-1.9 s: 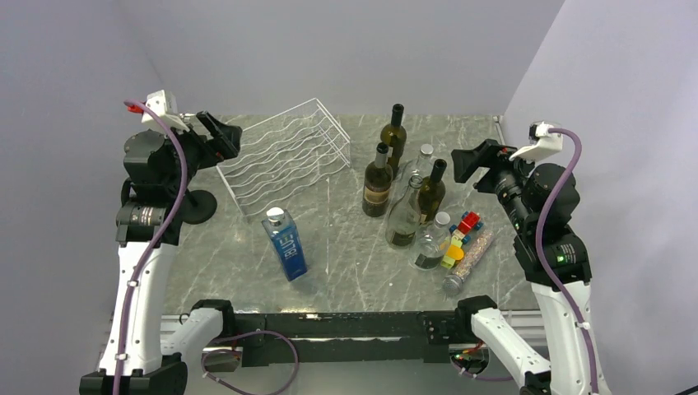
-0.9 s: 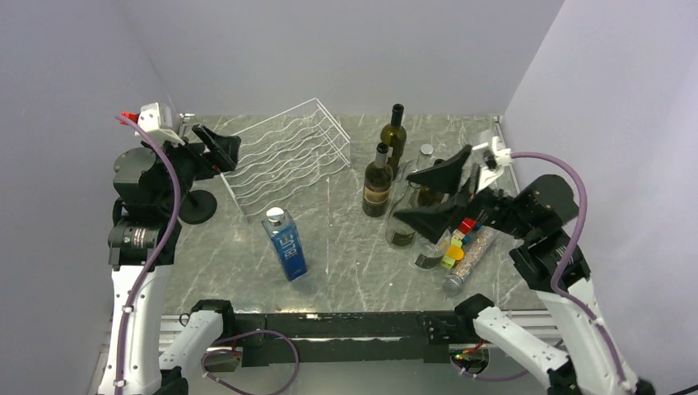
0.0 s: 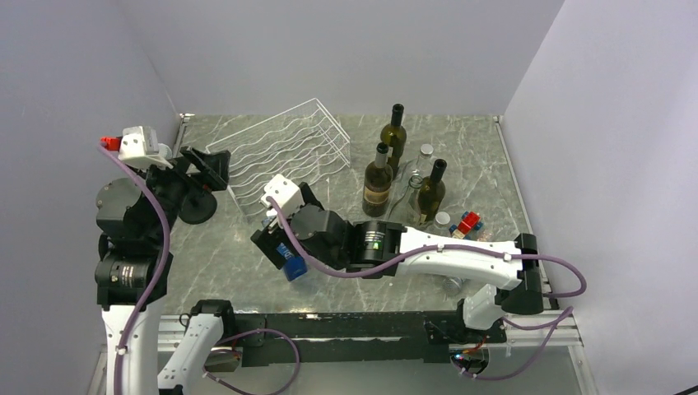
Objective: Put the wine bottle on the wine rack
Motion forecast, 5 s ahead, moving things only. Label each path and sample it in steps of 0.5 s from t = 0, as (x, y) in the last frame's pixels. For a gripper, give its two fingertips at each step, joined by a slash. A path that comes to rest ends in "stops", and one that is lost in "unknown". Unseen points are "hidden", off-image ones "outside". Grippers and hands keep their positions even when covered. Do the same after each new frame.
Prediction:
blue square glass bottle: (286, 244) (286, 244) (286, 244) (313, 232) (343, 235) (348, 245) (345, 242) (346, 233) stops
robot's left gripper: (191, 156)/(227, 151) (188, 162)/(225, 156) (188, 165)/(225, 159) (202, 166)/(237, 164) (264, 180)/(281, 202) (323, 216)/(320, 250) (346, 225)/(342, 258) (347, 230)/(343, 266) (355, 235)/(348, 273) (361, 231)/(353, 270) (367, 243)/(360, 270)
robot's right gripper: (263, 240)/(292, 209) (259, 232)/(288, 212) (266, 228)/(290, 214) (296, 213)/(318, 197) (333, 211)/(352, 192) (337, 224)/(351, 200) (337, 226)/(350, 201) (349, 212)/(360, 185) (337, 211)/(348, 184) stops

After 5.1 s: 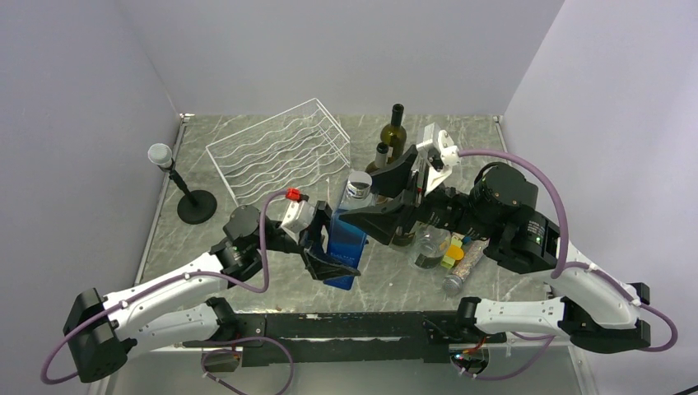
blue square glass bottle: (349, 230) (351, 214) (339, 219) (329, 228) (323, 222) (318, 222) (315, 217) (315, 214) (320, 211) (328, 202) (324, 209)
robot's left gripper: (366, 243)/(361, 270) (354, 225)/(357, 250) (322, 211)/(329, 237) (316, 209)/(319, 234) (311, 201)/(314, 224) (310, 197)/(312, 218) (307, 190)/(310, 209) (307, 189)/(310, 207) (304, 177)/(312, 206) (294, 180)/(308, 214) (275, 185)/(299, 224)
robot's right gripper: (341, 210)/(350, 182) (359, 206)/(378, 168) (368, 178)/(400, 152) (343, 210)/(372, 182) (329, 237)/(354, 209) (334, 242)/(351, 221) (331, 247)/(352, 223) (337, 245)/(352, 228) (340, 242)/(356, 225) (345, 231)/(363, 216) (339, 237)/(357, 222)

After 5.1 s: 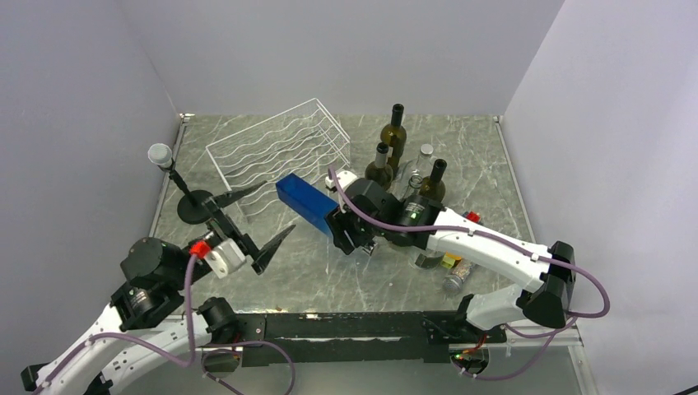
blue square glass bottle: (323, 212) (311, 233) (299, 237) (290, 231) (276, 220) (261, 208) (251, 198) stops
robot's left gripper: (268, 182)/(295, 223) (237, 158)/(276, 172) (237, 171)/(273, 181) (229, 176)/(266, 186) (228, 178)/(265, 187) (231, 178)/(267, 189) (234, 178)/(270, 188) (234, 179)/(270, 190) (233, 181)/(269, 191) (232, 183)/(268, 193) (215, 178)/(249, 188)
robot's right gripper: (336, 241)/(354, 227) (327, 261)/(343, 245) (314, 266)/(330, 252) (303, 259)/(319, 245) (293, 255)/(309, 241) (278, 244)/(294, 232) (263, 230)/(279, 219) (255, 224)/(272, 215) (251, 221)/(269, 213) (240, 220)/(268, 207) (243, 207)/(272, 193)

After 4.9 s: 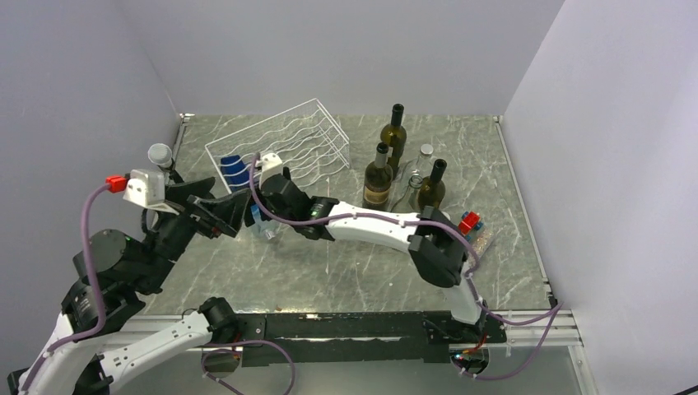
dark wine bottle with brown label: (377, 183) (377, 183) (377, 183) (377, 183) (377, 183) (377, 183) (370, 193) (356, 203) (355, 213) (355, 216) (352, 209)
robot's left gripper: (216, 178)/(250, 188) (251, 176)/(285, 187) (270, 187)/(302, 197) (282, 189)/(313, 199) (285, 184)/(318, 195) (292, 188)/(324, 199) (312, 208)/(338, 225) (324, 210)/(347, 230) (343, 225)/(358, 253) (346, 235)/(356, 259) (333, 209)/(346, 235)
robot's right gripper: (242, 208)/(271, 194) (295, 189)/(328, 177) (366, 148)/(403, 144) (370, 157)/(395, 154) (372, 154)/(390, 152) (372, 152)/(382, 150) (372, 150)/(383, 148) (358, 165)/(368, 163) (359, 178)/(368, 175) (359, 187)/(367, 184) (356, 194)/(380, 180)

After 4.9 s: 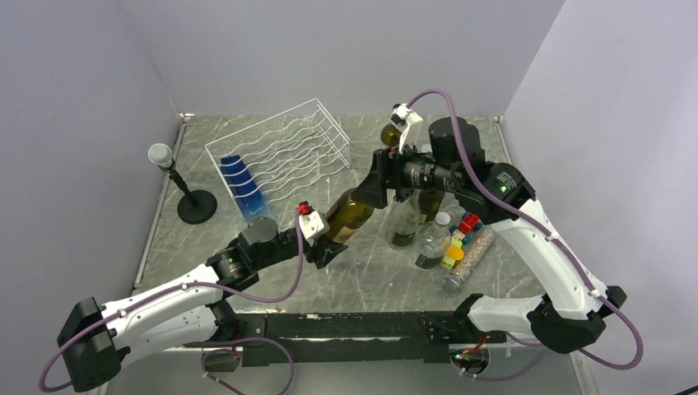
dark wine bottle with brown label: (351, 212) (354, 201) (353, 201) (350, 202) (347, 203) (347, 202) (342, 204) (339, 208) (332, 191) (337, 160) (342, 176)
robot's left gripper: (334, 219)/(347, 245) (326, 196)/(339, 222) (320, 184)/(330, 209) (319, 181)/(327, 206) (317, 181)/(324, 205) (318, 180)/(325, 203) (315, 178)/(322, 200) (312, 180)/(320, 202) (306, 169)/(320, 195) (303, 164)/(320, 192) (236, 119)/(283, 141)
robot's right gripper: (353, 194)/(373, 183) (366, 182)/(395, 167) (383, 174)/(413, 153) (371, 196)/(387, 180) (371, 219)/(389, 199) (368, 225)/(382, 207) (364, 227)/(375, 212) (365, 231)/(372, 223) (358, 222)/(366, 214) (362, 198)/(371, 191) (364, 212)/(374, 207)

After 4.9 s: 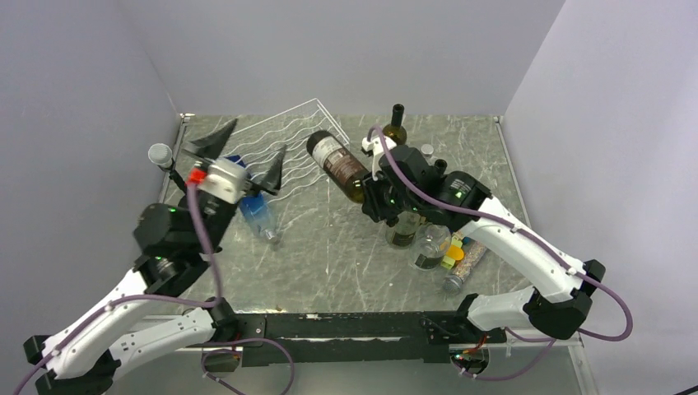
dark wine bottle with brown label: (345, 172) (325, 201) (309, 219) (298, 223) (295, 219) (281, 197) (272, 184) (271, 178) stops
robot's left gripper: (242, 121)/(288, 145) (253, 152)/(292, 169) (241, 168)/(278, 182) (246, 171)/(283, 186) (248, 172)/(285, 188) (253, 173)/(290, 189) (255, 173)/(291, 190) (259, 173)/(295, 190) (259, 173)/(294, 191) (244, 165)/(281, 183) (221, 161)/(259, 179)
robot's right gripper: (365, 208)/(375, 203) (342, 232)/(350, 226) (321, 258)/(329, 253) (311, 248)/(319, 244) (307, 246)/(315, 242) (293, 227)/(301, 224) (280, 213)/(288, 211) (276, 206)/(284, 204) (270, 204)/(290, 200) (268, 197)/(297, 192) (309, 148)/(343, 145)

